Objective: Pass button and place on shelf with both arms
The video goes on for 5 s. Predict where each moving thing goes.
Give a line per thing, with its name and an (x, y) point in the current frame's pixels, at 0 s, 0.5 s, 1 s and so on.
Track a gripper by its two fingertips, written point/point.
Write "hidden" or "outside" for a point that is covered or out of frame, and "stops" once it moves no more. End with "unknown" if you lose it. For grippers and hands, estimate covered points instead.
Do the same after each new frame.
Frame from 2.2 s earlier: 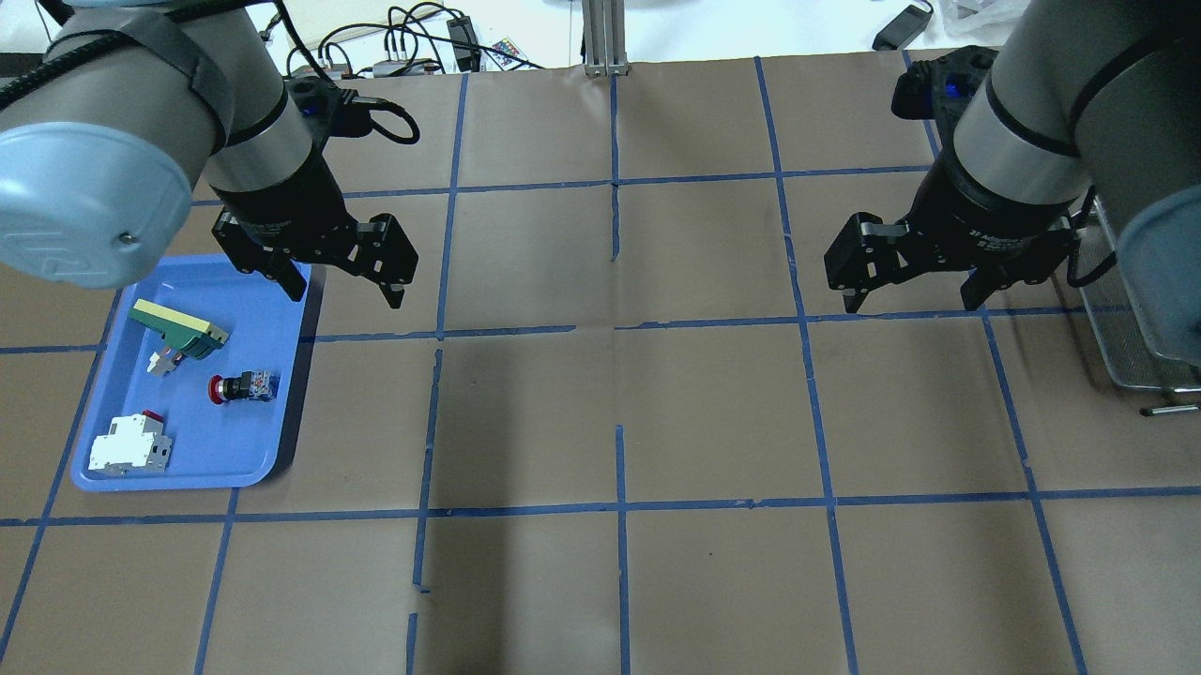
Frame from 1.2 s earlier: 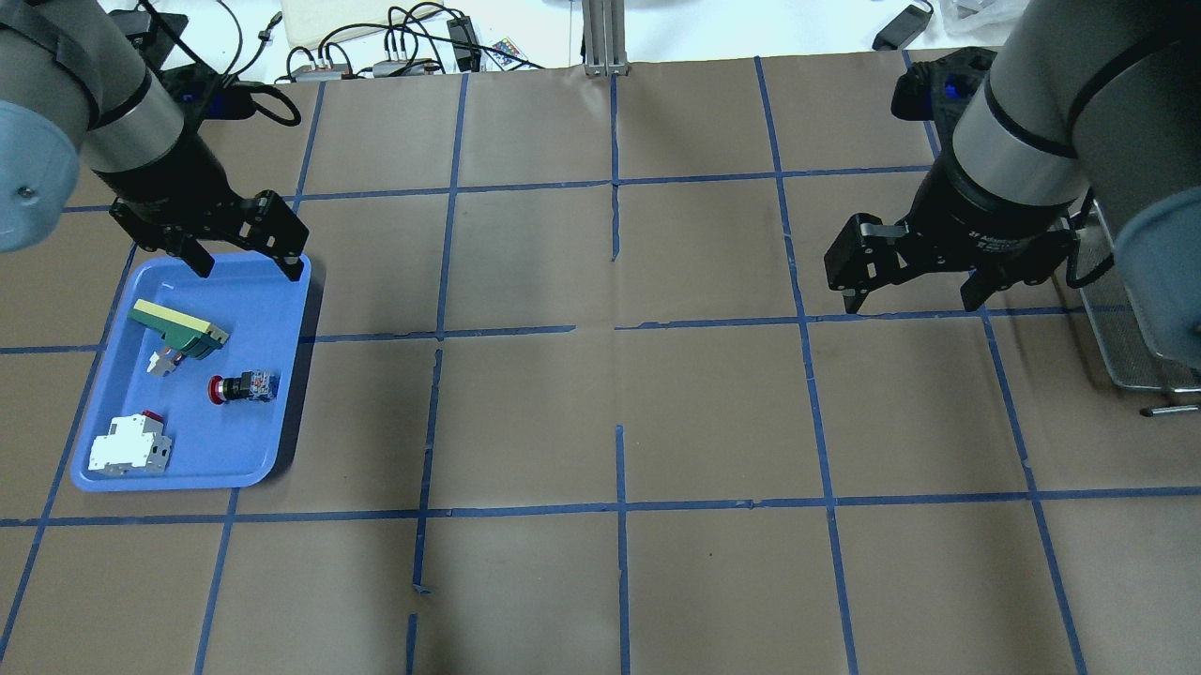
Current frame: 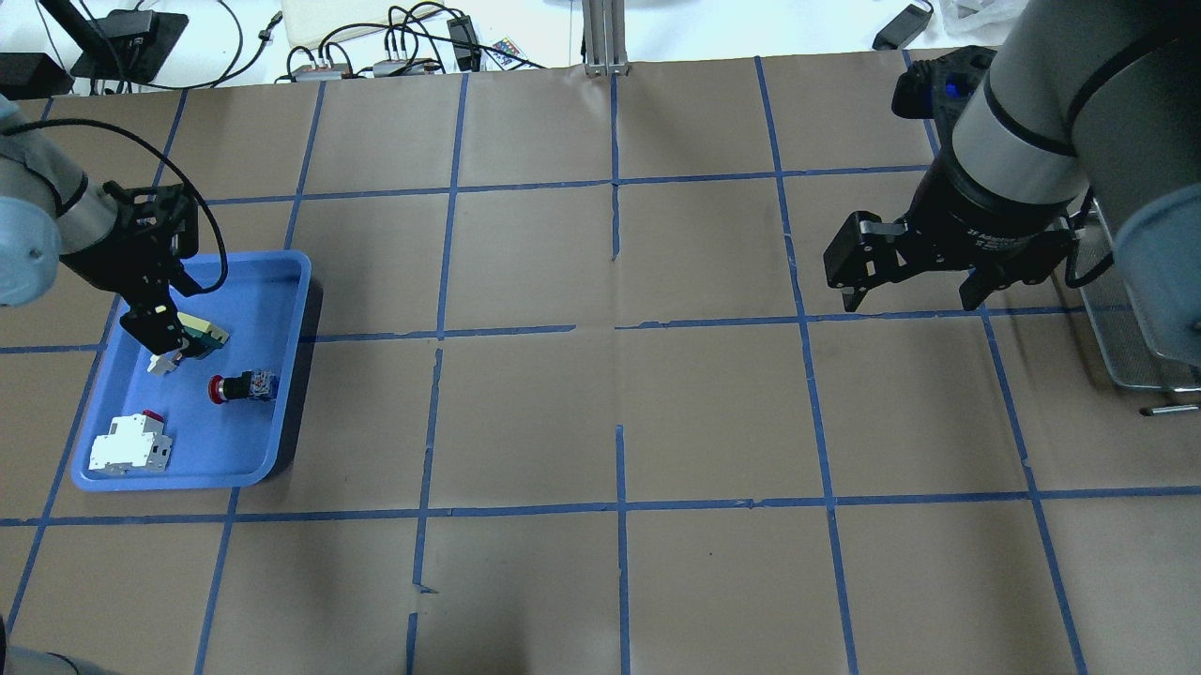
red-capped push button: (242, 388) (242, 388) (242, 388) (242, 388) (242, 386) (241, 372) (253, 343) (340, 275) (496, 220) (616, 201) (700, 201)
robot's left gripper: (194, 296)/(197, 350) (229, 337)/(223, 395) (236, 347)/(228, 404) (219, 353)/(216, 410) (224, 367)/(222, 423) (229, 377)/(228, 410) (237, 338)/(235, 364) (318, 261)/(314, 289) (481, 211)/(480, 240) (618, 184)/(619, 217) (678, 192)/(678, 230)
robot's right gripper: (853, 302)/(962, 302) (853, 302)/(963, 302) (853, 302)/(962, 302) (852, 303)/(961, 302) (852, 303)/(961, 302) (855, 283)/(965, 282) (854, 282)/(963, 282) (843, 279)/(950, 282) (873, 234)/(980, 242) (852, 235)/(947, 221) (821, 248)/(884, 194)

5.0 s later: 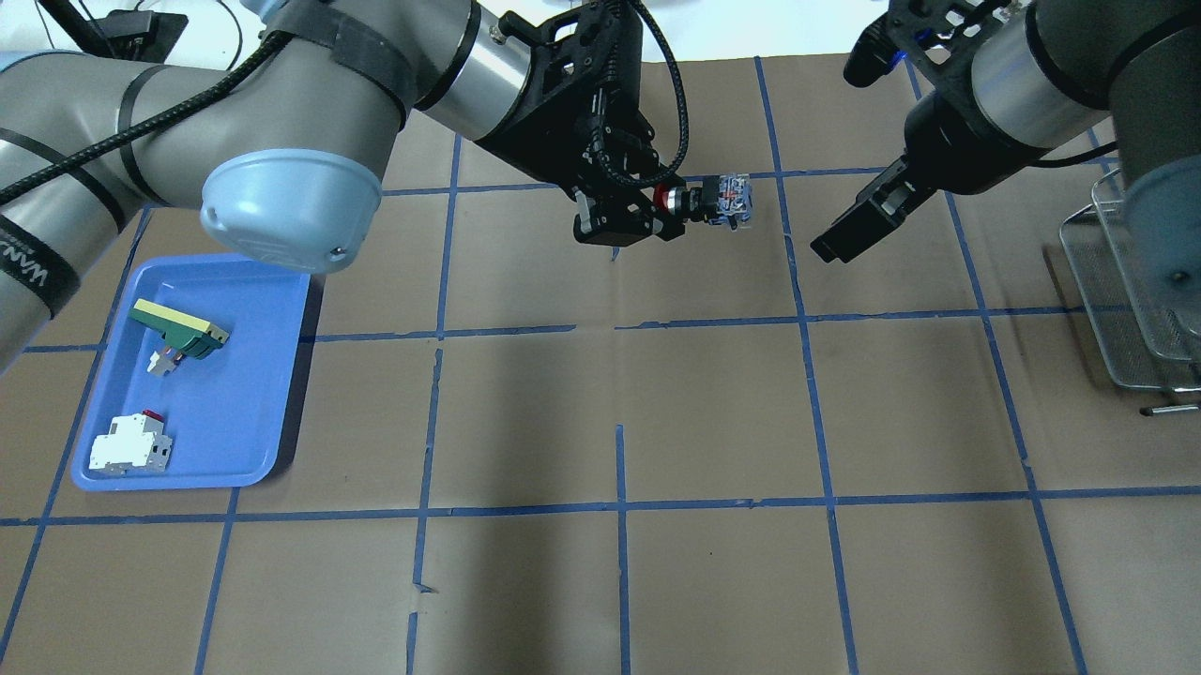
red-capped push button: (706, 201) (707, 202) (706, 201) (706, 198) (708, 197) (708, 197) (711, 201) (711, 200) (711, 200) (711, 199) (751, 189)
robot's left gripper: (678, 192)/(678, 230) (680, 196)/(679, 235) (678, 191)/(678, 231) (679, 191)/(678, 231) (680, 187)/(680, 227) (681, 189)/(680, 230) (681, 190)/(680, 232) (682, 190)/(681, 232) (682, 189)/(682, 232) (682, 188)/(681, 231) (648, 140)/(649, 233)
robot's right gripper: (822, 249)/(883, 192) (816, 257)/(846, 177) (771, 259)/(790, 177) (743, 260)/(762, 178) (734, 272)/(754, 189) (736, 271)/(746, 177) (737, 259)/(745, 160) (730, 257)/(738, 158) (723, 247)/(729, 171) (721, 233)/(725, 190) (723, 231)/(727, 188)

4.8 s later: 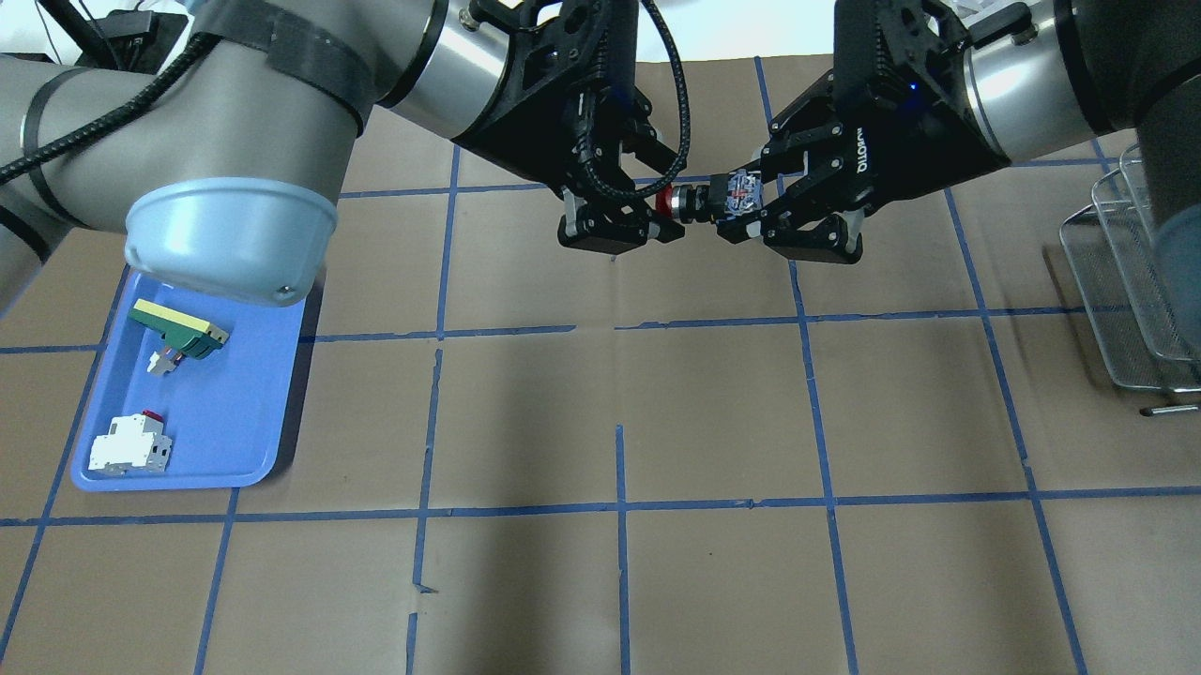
red-capped push button: (711, 199) (795, 179) (887, 160) (1048, 167) (1156, 213) (1197, 240) hidden hidden hidden hidden hidden
robot's left gripper: (678, 176)/(678, 228) (599, 131)/(612, 229) (449, 186)/(492, 264) (330, 222)/(400, 271) (315, 245)/(389, 287) stops
robot's right gripper: (722, 233)/(726, 190) (742, 223)/(746, 180) (898, 189)/(909, 154) (1070, 182)/(1087, 155) outside outside outside outside outside outside outside

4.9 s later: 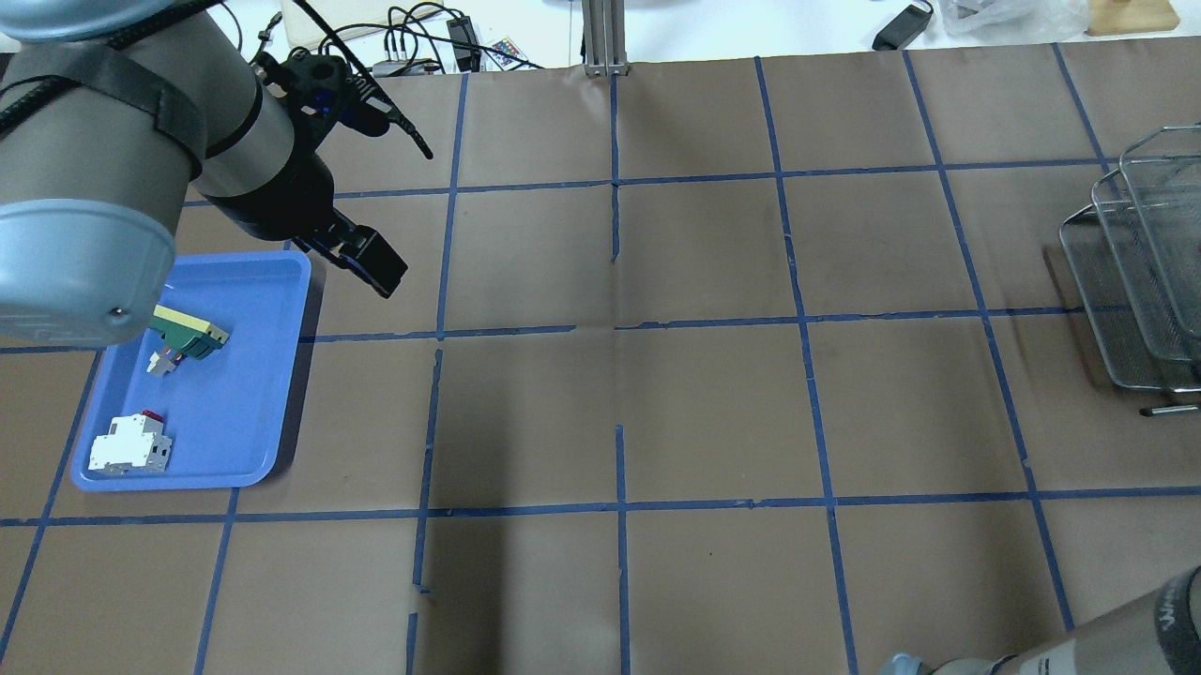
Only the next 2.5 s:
robot's right gripper: outside outside (1001, 194)/(1102, 177) (859, 214)/(963, 210) (840, 233)/(947, 236) (843, 258)/(950, 264)

